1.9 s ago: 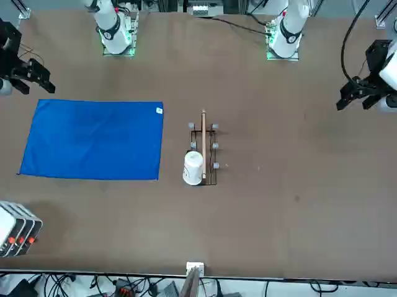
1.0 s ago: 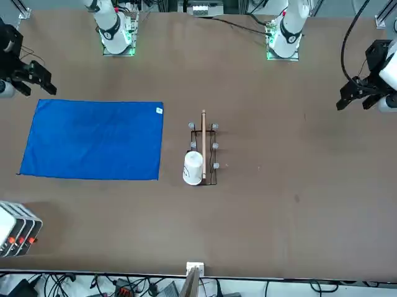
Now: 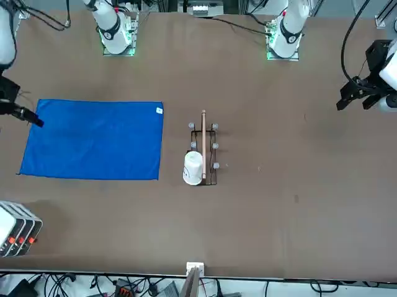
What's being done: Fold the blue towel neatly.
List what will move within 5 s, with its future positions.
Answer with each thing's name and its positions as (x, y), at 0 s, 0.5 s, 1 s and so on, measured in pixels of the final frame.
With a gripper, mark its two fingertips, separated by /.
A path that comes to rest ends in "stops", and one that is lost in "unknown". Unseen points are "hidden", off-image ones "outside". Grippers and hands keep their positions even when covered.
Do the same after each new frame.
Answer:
left gripper: (43, 123)/(40, 126) (41, 119)/(38, 122) (41, 114)/(38, 116) (43, 108)/(39, 111) (46, 105)/(42, 108) (47, 104)/(42, 108) (47, 106)/(43, 110) stops

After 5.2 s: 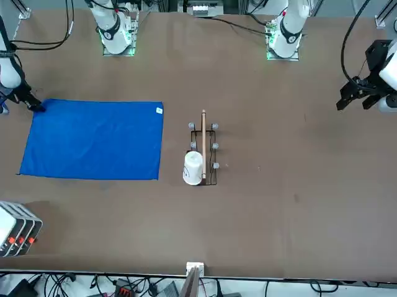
blue towel: (94, 140) (94, 140) (94, 140) (94, 141) (100, 142) (105, 144) (111, 145) (116, 145) (120, 144) (123, 142) (125, 141)
left gripper: (45, 109)/(43, 111) (45, 107)/(42, 110) (45, 107)/(42, 110) (41, 116)/(38, 118) (57, 120)/(55, 123) (73, 124)/(72, 127) (92, 126)/(91, 129) (109, 121)/(108, 124) (125, 113)/(124, 115) (138, 106)/(136, 108) (148, 101)/(146, 103)

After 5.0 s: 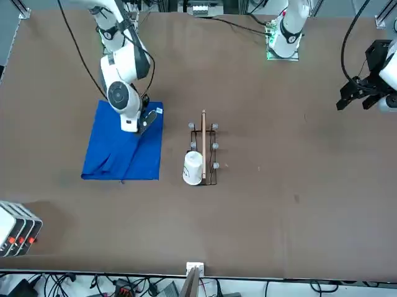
left gripper: (148, 101)/(146, 103) (152, 99)/(150, 101) (158, 100)/(156, 101) (162, 101)/(160, 102) (164, 102)/(162, 104) (165, 103)/(163, 105) (166, 104)/(163, 105) (167, 107)/(160, 106) (163, 117)/(156, 118) (158, 127)/(152, 131) (151, 145)/(145, 148)

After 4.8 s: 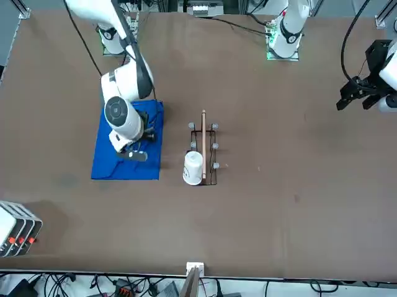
left gripper: (154, 135)/(148, 139) (148, 154)/(143, 157) (139, 168)/(133, 171) (138, 173)/(133, 176) (138, 172)/(134, 176) (138, 172)/(134, 175) (138, 172)/(135, 174) (138, 172)/(136, 174) (138, 171)/(136, 173) (138, 171)/(136, 173) (142, 171)/(140, 173)

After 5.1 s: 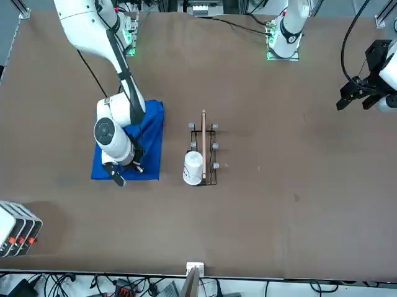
left gripper: (143, 171)/(141, 173) (150, 173)/(148, 174) (157, 173)/(156, 175) (162, 172)/(160, 174) (164, 174)/(162, 176) (166, 176)/(164, 178) (169, 179)/(166, 183) (166, 171)/(161, 175) (135, 156)/(132, 163) (104, 141)/(103, 152) (80, 128)/(69, 133)

